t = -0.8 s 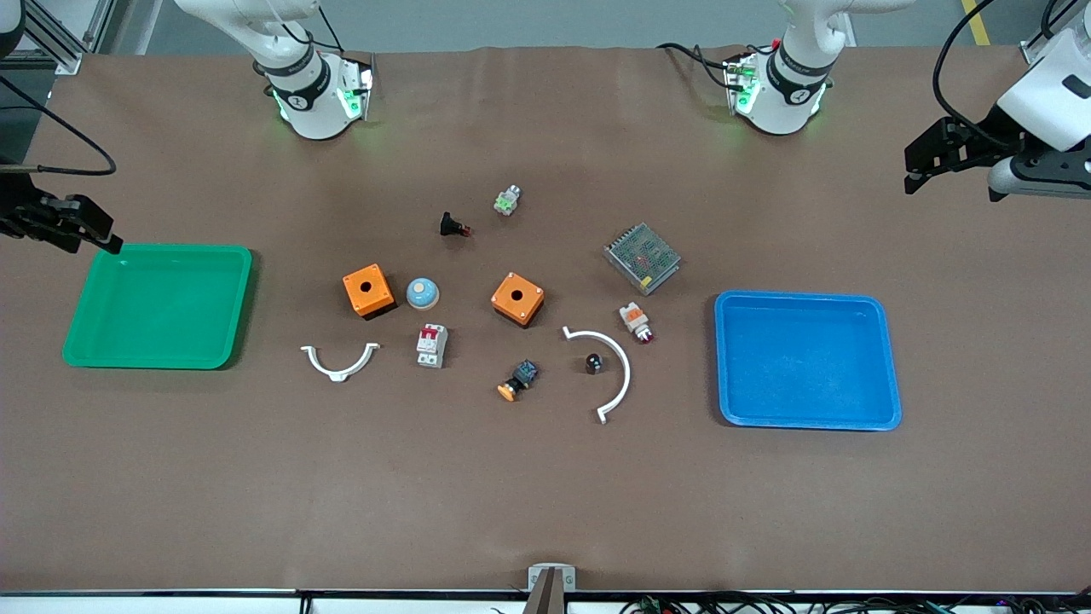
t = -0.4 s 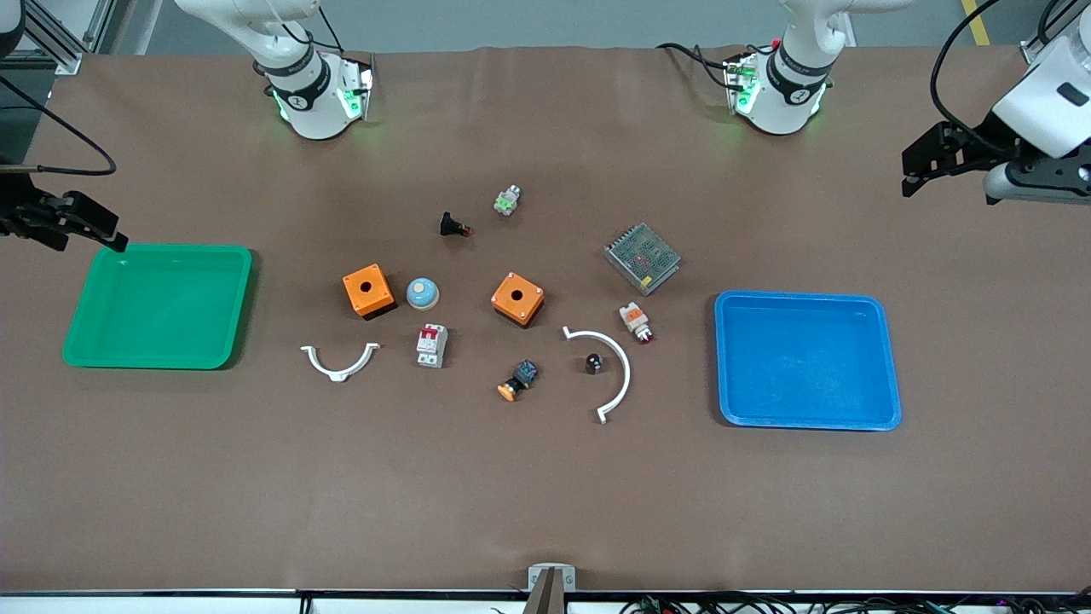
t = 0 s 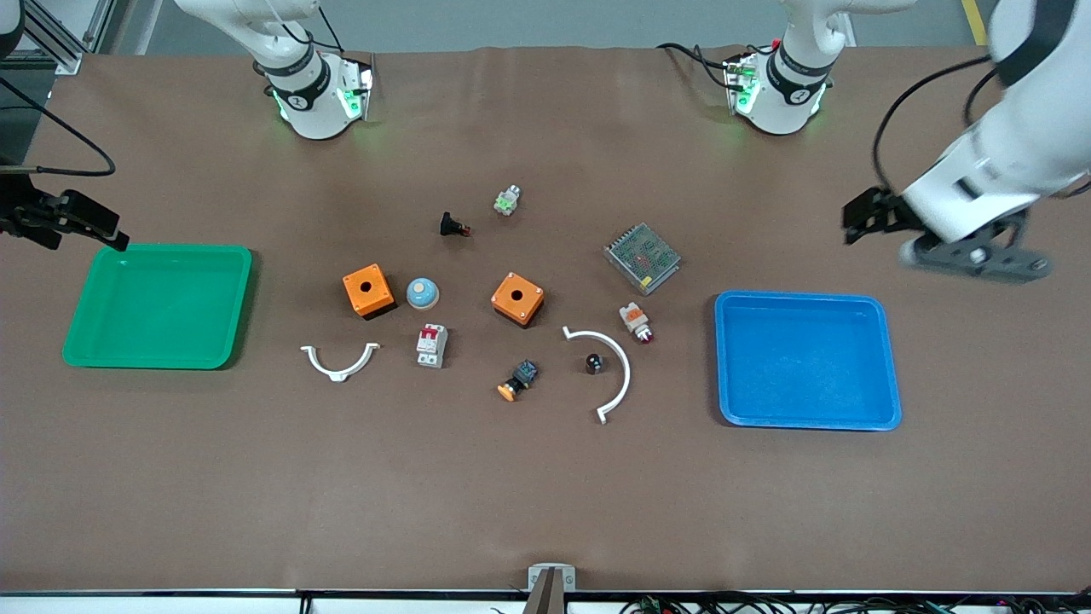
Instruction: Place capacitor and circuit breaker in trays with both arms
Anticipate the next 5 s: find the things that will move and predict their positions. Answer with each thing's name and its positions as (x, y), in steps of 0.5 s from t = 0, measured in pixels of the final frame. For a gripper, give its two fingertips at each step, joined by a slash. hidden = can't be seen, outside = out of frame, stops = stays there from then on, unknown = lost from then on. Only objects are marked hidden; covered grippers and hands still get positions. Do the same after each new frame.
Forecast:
small black capacitor: (593, 363) (593, 363) hidden hidden hidden hidden hidden hidden hidden (753, 348) (768, 340)
white and red circuit breaker: (431, 345) (431, 345) (431, 345) (431, 345) (431, 345) (431, 345) (431, 345) (431, 345) (428, 347) (425, 351) (361, 356)
robot's left gripper: (849, 239)/(919, 250) (698, 327)/(756, 334) (604, 349)/(650, 350) (581, 355)/(616, 354) (574, 357)/(604, 357) (578, 360)/(603, 360) (581, 362)/(601, 361) (584, 372)/(600, 372) (661, 391)/(678, 388) (748, 364)/(765, 361) (776, 349)/(793, 347)
robot's right gripper: (62, 244)/(124, 245) (79, 254)/(137, 256) (125, 278)/(172, 282) (218, 299)/(267, 297) (288, 319)/(338, 321) (376, 326)/(427, 332) (399, 345)/(446, 353) (400, 352)/(445, 360) (411, 352)/(443, 358) (415, 357)/(434, 361) (345, 372)/(366, 374)

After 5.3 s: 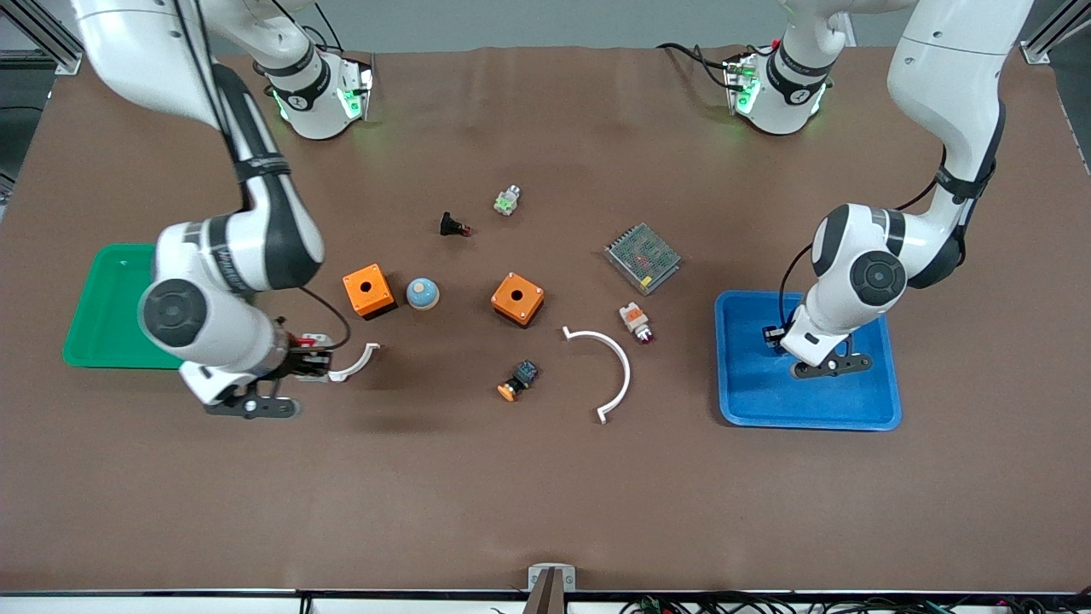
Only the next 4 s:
white and red circuit breaker: (314, 355) (197, 353) (155, 343) (134, 332) (146, 322) stops
robot's left gripper: (775, 345)/(793, 343) (773, 359)/(819, 353) (845, 344)/(907, 336) (908, 267)/(984, 263) (933, 215)/(1007, 215) (940, 216)/(1014, 215) (931, 215)/(1005, 216) (925, 216)/(1000, 217) (916, 216)/(992, 218)
robot's right gripper: (296, 369)/(318, 370) (183, 368)/(205, 366) (116, 358)/(137, 355) (124, 343)/(143, 340) (136, 329)/(153, 327) (101, 346)/(149, 337) (108, 347)/(166, 329) (91, 278)/(158, 262) (67, 246)/(139, 233)

